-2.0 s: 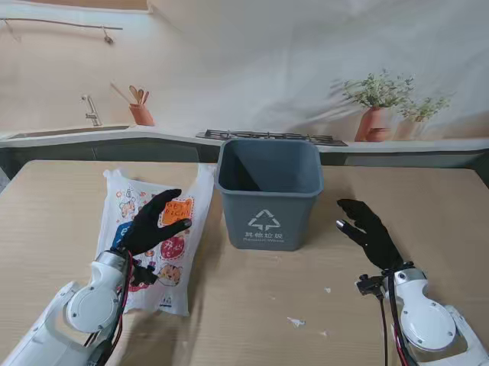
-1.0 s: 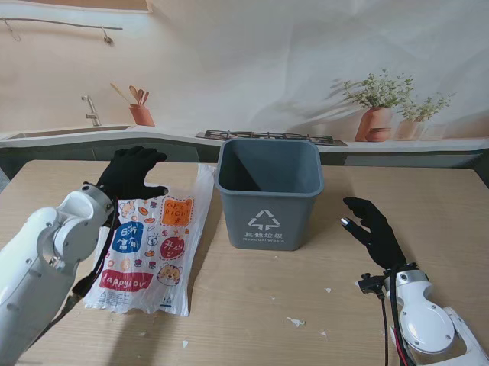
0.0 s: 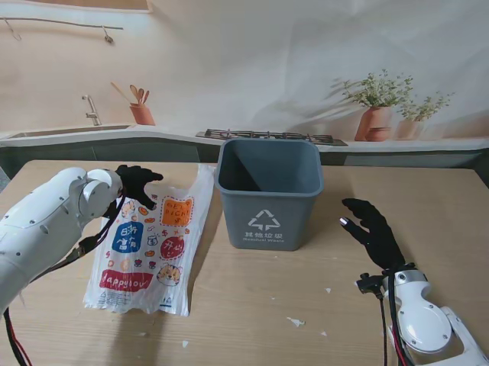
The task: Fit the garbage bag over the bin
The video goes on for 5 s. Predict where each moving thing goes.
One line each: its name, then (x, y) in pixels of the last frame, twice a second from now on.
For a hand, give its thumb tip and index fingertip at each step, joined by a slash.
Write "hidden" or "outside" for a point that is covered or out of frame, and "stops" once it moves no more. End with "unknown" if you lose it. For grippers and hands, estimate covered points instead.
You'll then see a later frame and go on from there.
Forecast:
white printed plastic bag: (149, 244) (147, 242) (146, 229) (138, 184) (130, 118) (157, 80) (210, 84) (242, 82) (273, 93) (297, 97) (292, 97)
left hand: (154, 207)/(162, 177) (151, 207)/(160, 188) (145, 187)/(153, 173) (127, 151)/(133, 135) (117, 97)/(118, 77) (141, 47)/(134, 21) (190, 52)/(186, 28) (231, 54)/(241, 34) (251, 75)/(268, 58) (271, 82)/(286, 70) (275, 63)/(289, 47)

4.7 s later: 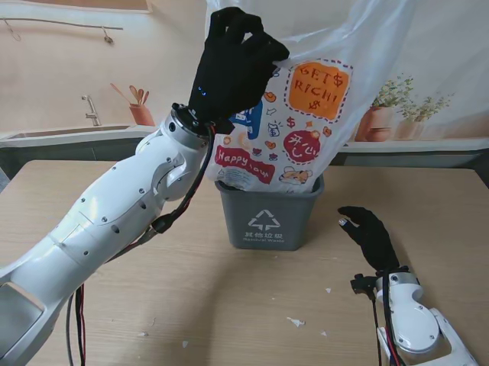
white printed plastic bag: (294, 95) (290, 98) (279, 86) (274, 81) (270, 101) (267, 127) (269, 144) (270, 159) (267, 165) stops
left hand: (273, 69)/(287, 55) (277, 58)/(290, 42) (266, 38)/(279, 22) (263, 37)/(274, 21) (262, 63)/(272, 49) (264, 94)/(276, 83) (264, 130)/(276, 120) (262, 161)/(274, 151) (262, 168)/(275, 159) (261, 167)/(277, 152) (261, 168)/(277, 148)
right hand: (341, 222)/(339, 210) (343, 222)/(341, 210) (341, 222)/(338, 212) (340, 223)/(337, 214) (338, 223)/(335, 215) (333, 223)/(331, 216) (336, 219)/(336, 203) (330, 209)/(331, 180) (295, 190)/(290, 147) (272, 196)/(262, 154) (259, 208)/(246, 171)

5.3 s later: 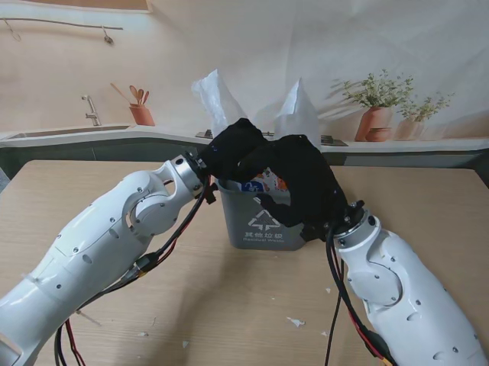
white printed plastic bag: (267, 165) (269, 165) (271, 166) (273, 165) (274, 165) (274, 164) (273, 164) (273, 164) (275, 169) (274, 176) (271, 181)
left hand: (261, 168)/(276, 154) (263, 171)/(276, 158) (262, 170)/(274, 159) (264, 171)/(276, 159) (261, 172)/(274, 159) (250, 179)/(270, 138) (226, 174)/(241, 148) (215, 167)/(224, 153) (206, 193)/(216, 179) (202, 203)/(212, 189) (198, 210)/(208, 196)
right hand: (257, 199)/(240, 169) (280, 191)/(265, 155) (296, 186)/(283, 171) (293, 185)/(282, 147) (303, 174)/(294, 159) (305, 175)/(296, 160) (305, 176)/(297, 161) (309, 180)/(301, 166) (315, 198)/(306, 184) (318, 210)/(309, 197) (319, 221)/(312, 205)

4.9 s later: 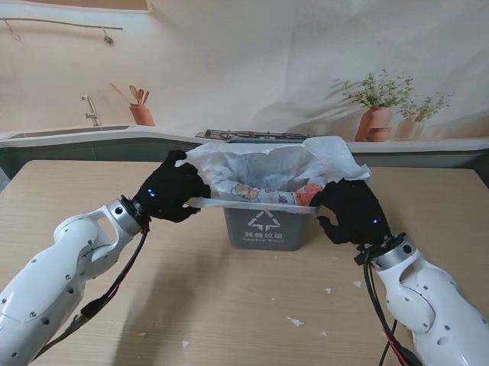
right hand: (320, 219)/(312, 204) (315, 231)/(311, 209) (316, 227)/(314, 203) (322, 208)/(320, 184) (325, 212)/(322, 188) (328, 190)/(328, 164) (319, 203)/(310, 184) (284, 214)/(270, 182) (278, 229)/(263, 191) (279, 224)/(268, 190) (279, 217)/(274, 181)

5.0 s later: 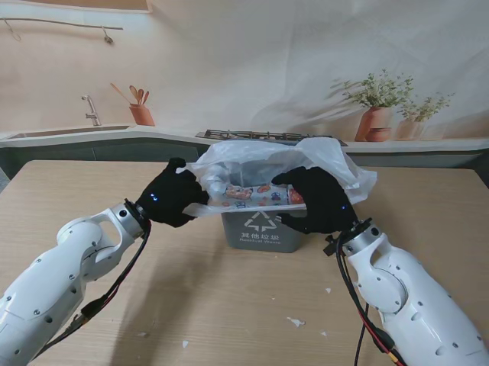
left hand: (194, 217)/(206, 202) (195, 217)/(207, 203) (199, 219)/(215, 195) (209, 210)/(217, 176) (209, 164)/(209, 117) (219, 158)/(218, 131) (222, 149)/(222, 136) (228, 136)/(228, 125) (230, 135)/(228, 124) (230, 134)/(227, 124) (224, 137)/(221, 126)
right hand: (279, 217)/(274, 181) (281, 210)/(277, 185) (287, 209)/(281, 189) (290, 207)/(284, 187) (290, 207)/(283, 188) (288, 207)/(282, 188) (287, 206)/(280, 187) stops

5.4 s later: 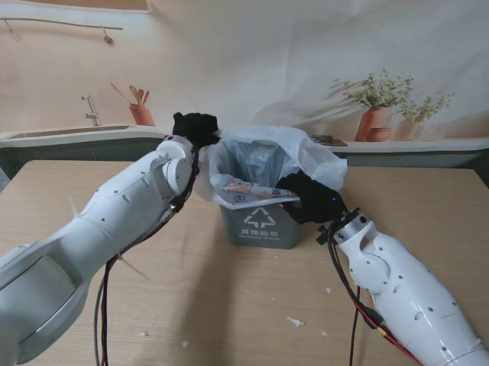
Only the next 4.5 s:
white printed plastic bag: (267, 172) (265, 173) (263, 173) (262, 172) (261, 172) (261, 172) (261, 171) (264, 167) stops
left hand: (219, 139)/(216, 128) (214, 148)/(216, 137) (207, 147)/(210, 131) (199, 138)/(198, 114) (212, 163)/(217, 135) (220, 194)/(231, 166) (219, 199)/(227, 181) (222, 198)/(227, 185) stops
right hand: (283, 204)/(277, 186) (282, 204)/(277, 187) (281, 203)/(276, 186) (279, 203)/(274, 186) (278, 203)/(273, 185) (276, 204)/(271, 185) (275, 208)/(267, 185) (272, 215)/(262, 186) (265, 225)/(254, 195) (267, 229)/(255, 195)

